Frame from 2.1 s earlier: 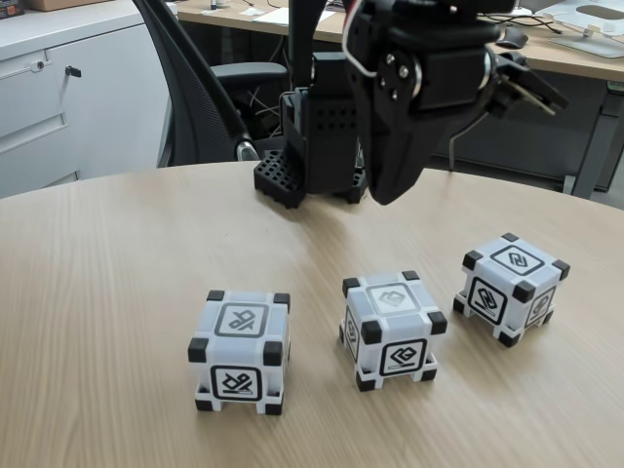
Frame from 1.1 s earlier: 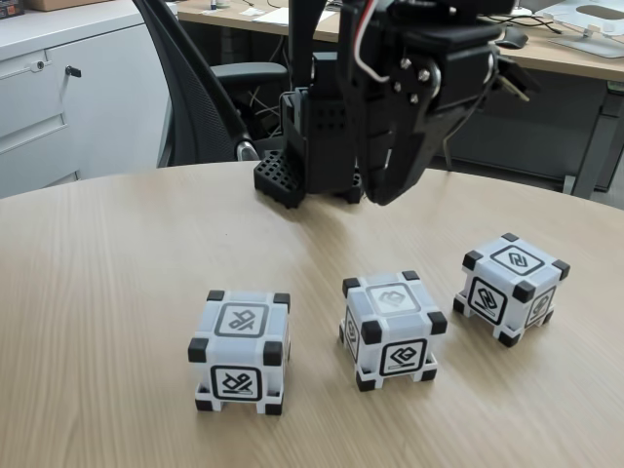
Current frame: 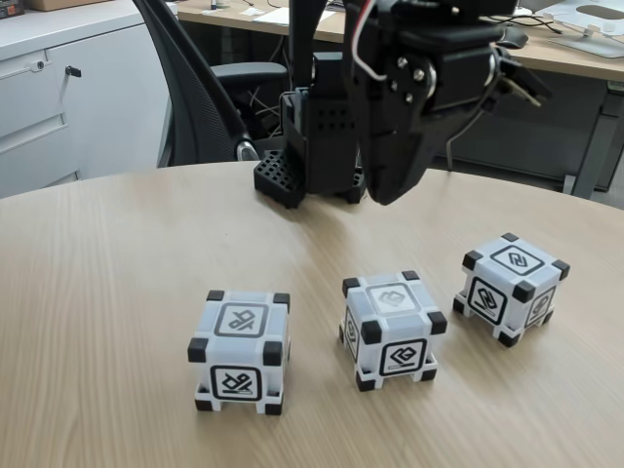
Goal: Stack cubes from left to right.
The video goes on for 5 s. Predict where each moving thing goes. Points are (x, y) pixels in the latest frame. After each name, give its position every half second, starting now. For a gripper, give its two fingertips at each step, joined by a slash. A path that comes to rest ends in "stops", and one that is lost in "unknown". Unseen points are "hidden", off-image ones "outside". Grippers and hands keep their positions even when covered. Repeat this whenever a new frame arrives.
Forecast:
white cube with black corners and S-shaped symbol: (511, 289) (511, 289) (511, 289) (511, 289) (511, 289) (511, 289) (511, 289) (511, 289) (511, 289) (511, 289) (494, 279)
gripper: (382, 204)/(382, 204) (474, 181)/(474, 181) (504, 209)/(504, 210) (501, 214)/(518, 224) (502, 211)/(585, 272) (481, 220)/(556, 293) (471, 235)/(538, 315) (483, 234)/(548, 310) (474, 241)/(535, 318) (470, 244)/(526, 316) (452, 258)/(496, 327)

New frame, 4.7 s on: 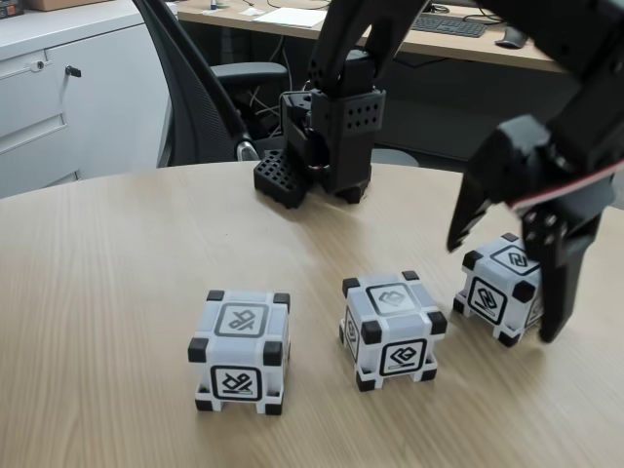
white cube with black corners and S-shaped symbol: (511, 289) (483, 273) (483, 273) (532, 212) (480, 199) (344, 202) (253, 213) (233, 229) (224, 248) (222, 260) (227, 262)
gripper: (463, 248)/(516, 322) (450, 259)/(482, 307) (448, 259)/(479, 303) (492, 218)/(541, 255) (452, 209)/(493, 246) (317, 220)/(332, 262) (249, 213)/(245, 256) (243, 230)/(235, 277) (234, 257)/(226, 306) (235, 260)/(225, 310) (242, 260)/(232, 310)

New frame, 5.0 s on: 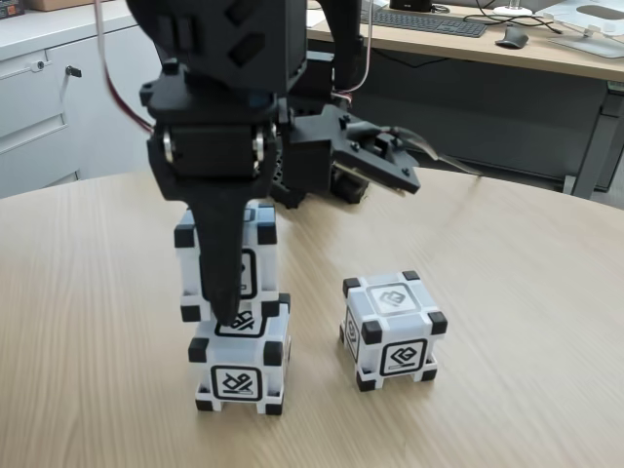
white cube with black corners and S-shaped symbol: (227, 262) (228, 262) (234, 276) (238, 288) stops
gripper: (242, 260)/(232, 310) (242, 261)/(234, 311) (241, 260)/(234, 321) (240, 259)/(232, 344) (247, 257)/(249, 351) (297, 255)/(320, 348) (323, 255)/(352, 347) (378, 252)/(420, 341) (367, 248)/(405, 334) (368, 263)/(406, 353) (368, 277)/(404, 370)

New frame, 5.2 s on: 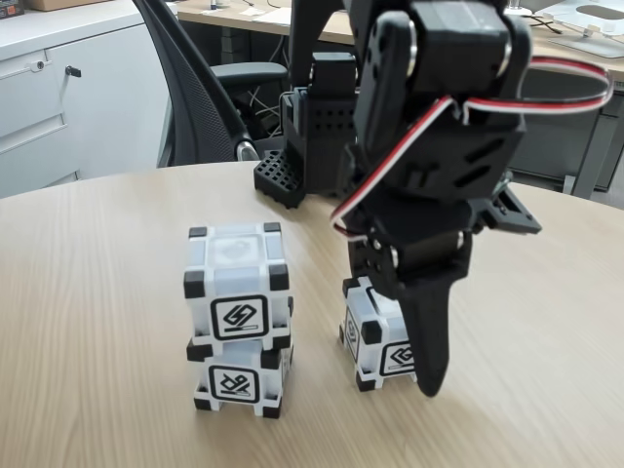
white cube with black corners and heart-like symbol: (392, 330) (391, 326) (390, 323) (420, 259) (422, 180) (379, 161) (314, 115) (292, 105) (240, 131) (229, 154) (230, 182)
gripper: (367, 283)/(400, 372) (369, 304)/(390, 357) (370, 304)/(389, 351) (392, 262)/(415, 301) (395, 197)/(420, 223) (333, 192)/(346, 221) (289, 175)/(293, 197) (288, 151)/(291, 166) (238, 152)/(226, 169) (237, 187)/(225, 216) (238, 200)/(227, 233)

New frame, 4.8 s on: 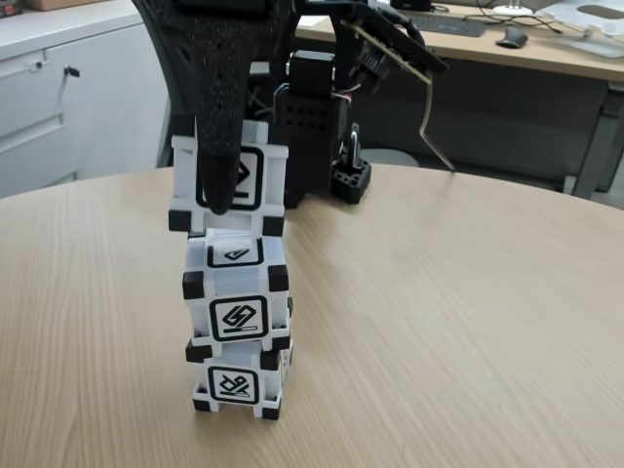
white cube with black corners and heart-like symbol: (229, 176) (231, 191) (230, 201) (230, 208) (235, 203) (234, 206) stops
gripper: (237, 188)/(226, 218) (237, 200)/(228, 234) (236, 194)/(222, 270) (248, 200)/(236, 283) (258, 206)/(252, 298) (253, 204)/(249, 297) (249, 198)/(242, 286) (247, 186)/(233, 271) (355, 193)/(400, 279) (404, 196)/(405, 197) (402, 196)/(402, 196)

